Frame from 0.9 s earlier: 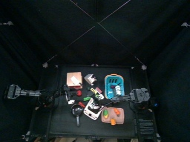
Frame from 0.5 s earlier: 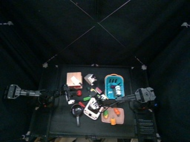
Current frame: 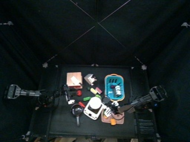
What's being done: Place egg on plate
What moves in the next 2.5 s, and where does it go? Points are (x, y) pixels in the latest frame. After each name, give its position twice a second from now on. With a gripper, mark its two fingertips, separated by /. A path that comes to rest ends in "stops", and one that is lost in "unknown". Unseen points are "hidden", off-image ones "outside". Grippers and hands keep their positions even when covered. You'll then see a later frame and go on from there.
robot's right gripper: (103, 110)/(107, 106) (110, 114)/(113, 110) (112, 115)/(115, 111) (112, 115)/(115, 111) (111, 115)/(115, 111) (108, 115)/(112, 110)

